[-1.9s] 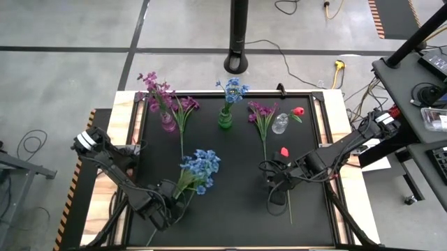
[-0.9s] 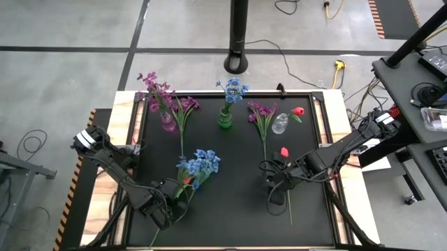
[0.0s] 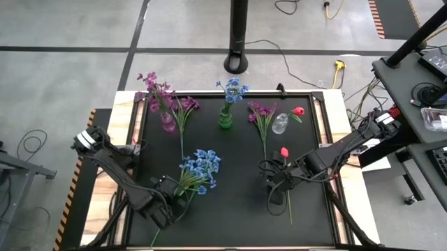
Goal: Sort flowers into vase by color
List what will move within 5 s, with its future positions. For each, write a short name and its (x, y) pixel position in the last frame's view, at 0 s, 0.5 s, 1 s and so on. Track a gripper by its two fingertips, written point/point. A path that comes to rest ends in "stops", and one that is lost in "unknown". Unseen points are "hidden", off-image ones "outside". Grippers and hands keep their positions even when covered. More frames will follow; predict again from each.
blue flower bunch: (189, 181) (188, 181) (191, 181) (208, 184) (218, 182) (226, 179) (232, 175) (236, 174) (237, 158) (233, 130) (227, 109)
left gripper: (170, 192)/(184, 200) (176, 192)/(180, 195) (176, 194)/(179, 196) (188, 191)/(191, 194) (201, 187)/(203, 189) (214, 182)/(215, 185) (222, 178)/(223, 181) (219, 172)/(222, 185) (208, 160)/(214, 183) (200, 153)/(206, 167) (195, 148)/(200, 158)
right gripper: (265, 169)/(268, 183) (265, 169)/(268, 183) (265, 169)/(268, 183) (255, 171)/(258, 187) (245, 172)/(248, 189) (236, 172)/(239, 190) (229, 172)/(231, 189) (228, 179)/(228, 182) (235, 162)/(235, 165) (234, 137)/(234, 140) (230, 116)/(230, 119)

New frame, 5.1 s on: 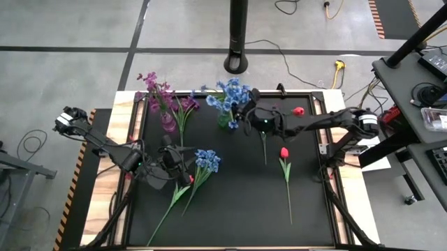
left gripper: (195, 148)/(200, 158) (195, 148)/(200, 158) (195, 148)/(200, 158) (195, 148)/(200, 158) (195, 148)/(200, 158) (195, 148)/(201, 158) (198, 153)/(202, 162) stops
right gripper: (228, 113)/(228, 116) (224, 109)/(224, 111) (225, 108)/(225, 111) (226, 109)/(226, 113) (229, 108)/(229, 120) (237, 114)/(236, 129) (253, 137)/(252, 152) (265, 155)/(270, 167) (277, 168)/(287, 172) (282, 175)/(291, 173) (284, 176)/(288, 176)

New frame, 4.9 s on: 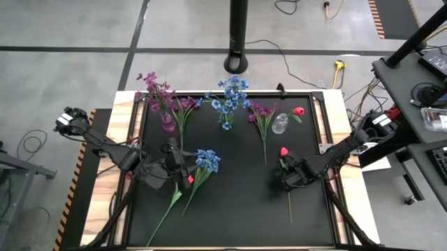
red tulip: (287, 180) (285, 180) (282, 159) (278, 126) (280, 105) (284, 89) (292, 90) (294, 91) stops
right gripper: (285, 176)/(288, 176) (281, 176)/(284, 175) (279, 161)/(282, 160) (278, 136)/(280, 135) (279, 111)/(282, 109) (282, 91)/(285, 89) (289, 92)/(292, 90) stops

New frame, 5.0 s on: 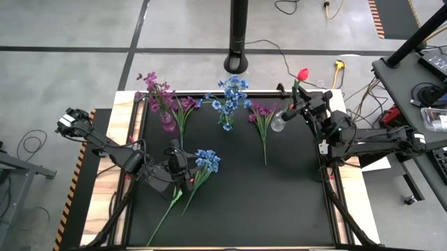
red tulip: (293, 93) (291, 100) (289, 106) stops
left gripper: (200, 156)/(203, 166) (200, 156)/(203, 166) (200, 156)/(203, 166) (197, 160)/(202, 170) (191, 167)/(199, 178) (186, 174)/(197, 185) (177, 175)/(193, 188) (171, 169)/(191, 181) (172, 155)/(193, 162) (172, 142)/(192, 145) (172, 139)/(191, 142)
right gripper: (291, 93)/(295, 91) (290, 96)/(298, 89) (287, 94)/(300, 86) (288, 92)/(302, 83) (290, 91)/(303, 81) (292, 90)/(304, 78) (288, 100)/(295, 86) (283, 118)/(285, 101) (280, 142)/(278, 123) (279, 151)/(276, 132) (275, 153)/(272, 135)

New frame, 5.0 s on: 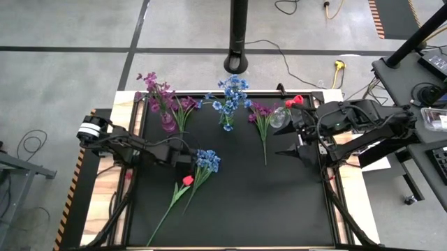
purple flower bunch: (182, 120) (182, 120) (184, 123) (186, 126) (191, 134) (211, 165) (231, 196) (242, 209) (246, 210) (249, 204) (249, 203)
left gripper: (172, 139)/(191, 142) (177, 141)/(186, 142) (177, 140)/(184, 141) (177, 139)/(182, 140) (179, 143)/(182, 145) (189, 168)/(191, 170) (199, 193)/(200, 195) (208, 203)/(208, 205) (217, 202)/(217, 205) (221, 199)/(221, 202) (221, 198)/(221, 201)
right gripper: (275, 153)/(272, 135) (275, 153)/(272, 135) (276, 155)/(273, 136) (276, 156)/(273, 138) (276, 160)/(273, 141) (274, 172)/(271, 152) (272, 184)/(268, 163) (264, 191)/(260, 171) (252, 196)/(249, 178) (241, 202)/(238, 184) (236, 201)/(234, 189)

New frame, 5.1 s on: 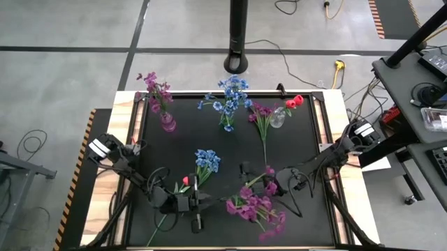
purple flower bunch: (249, 204) (247, 198) (241, 196) (235, 193) (229, 190) (227, 185) (220, 172) (189, 137) (158, 102) (154, 99) (150, 96)
left gripper: (221, 198)/(221, 201) (221, 192)/(222, 199) (223, 188)/(224, 197) (225, 184)/(226, 195) (226, 182)/(228, 193) (225, 185)/(226, 189) (216, 177)/(217, 181) (188, 147)/(190, 150) (160, 116)/(163, 119) (156, 112)/(159, 114) (152, 108)/(155, 109)
right gripper: (235, 200)/(233, 190) (233, 196)/(233, 193) (232, 194)/(232, 191) (231, 191)/(231, 189) (230, 190)/(230, 186) (231, 192)/(231, 182) (235, 192)/(234, 176) (242, 185)/(240, 168) (248, 177)/(246, 160) (244, 167)/(243, 149) (240, 157)/(240, 138)

